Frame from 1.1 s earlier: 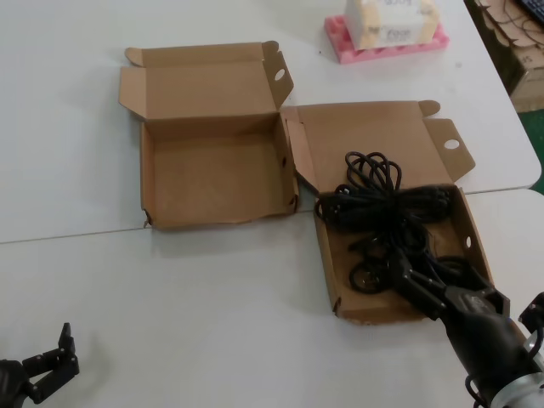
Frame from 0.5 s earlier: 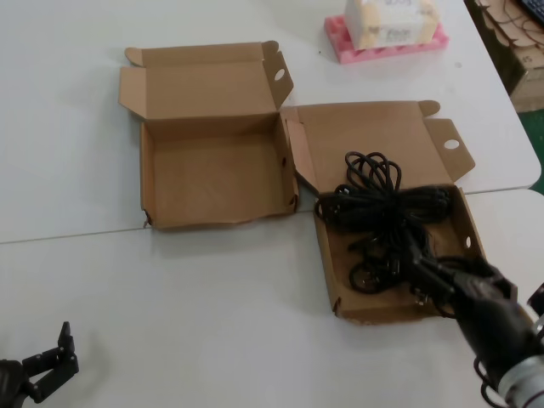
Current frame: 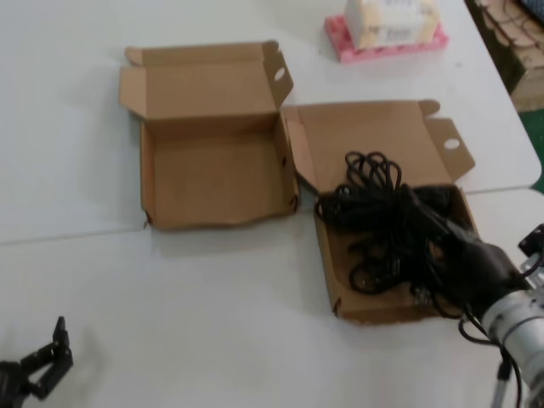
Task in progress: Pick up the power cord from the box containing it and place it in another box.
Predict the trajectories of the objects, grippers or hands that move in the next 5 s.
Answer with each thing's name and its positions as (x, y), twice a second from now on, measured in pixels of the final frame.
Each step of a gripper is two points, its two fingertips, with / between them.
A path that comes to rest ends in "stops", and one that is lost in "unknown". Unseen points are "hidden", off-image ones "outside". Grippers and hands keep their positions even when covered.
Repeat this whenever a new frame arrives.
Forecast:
black bundled power cord: (382, 202) (382, 202) (382, 201) (383, 190) (385, 176) (374, 158) (325, 154) (273, 146) (221, 139) (219, 153) (227, 152)
thin black cable with silver connector: (382, 201) (382, 201) (382, 201) (382, 195) (383, 183) (385, 174) stops
robot's left gripper: (5, 305)/(88, 304) (23, 299)/(75, 298) (39, 295)/(62, 295) (47, 294)/(55, 294) stops
robot's right gripper: (406, 191)/(457, 219) (379, 176)/(424, 203) (383, 173)/(420, 196) (388, 176)/(408, 188) (401, 152)/(409, 156) (379, 127)/(384, 128) (325, 113)/(329, 114) (249, 88)/(252, 91) (220, 108)/(225, 113) (207, 130)/(227, 145) (214, 117)/(248, 145)

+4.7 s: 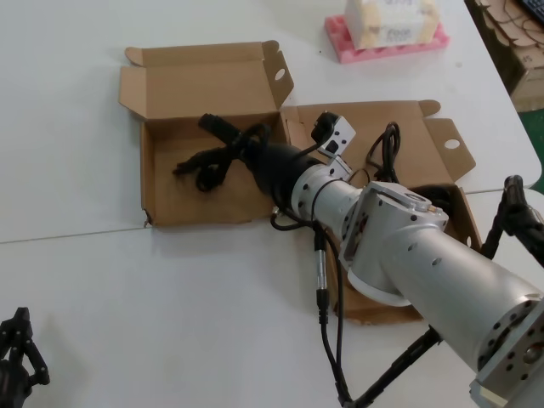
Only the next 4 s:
black bundled power cord: (225, 156) (228, 150) (230, 147) (236, 141) stops
robot's left gripper: (47, 294)/(55, 294) (47, 294)/(55, 294) (47, 294)/(55, 294) (47, 294)/(55, 294) (47, 294)/(55, 294) (41, 295)/(60, 295) (29, 297)/(70, 297) (7, 304)/(87, 303) outside/(93, 307)
robot's right gripper: (211, 126)/(238, 147) (213, 111)/(254, 145) (213, 99)/(267, 132) (263, 63)/(314, 92) (300, 56)/(373, 59) (317, 95)/(388, 100) (339, 138)/(409, 145) (361, 180)/(430, 189) (383, 220)/(453, 231)

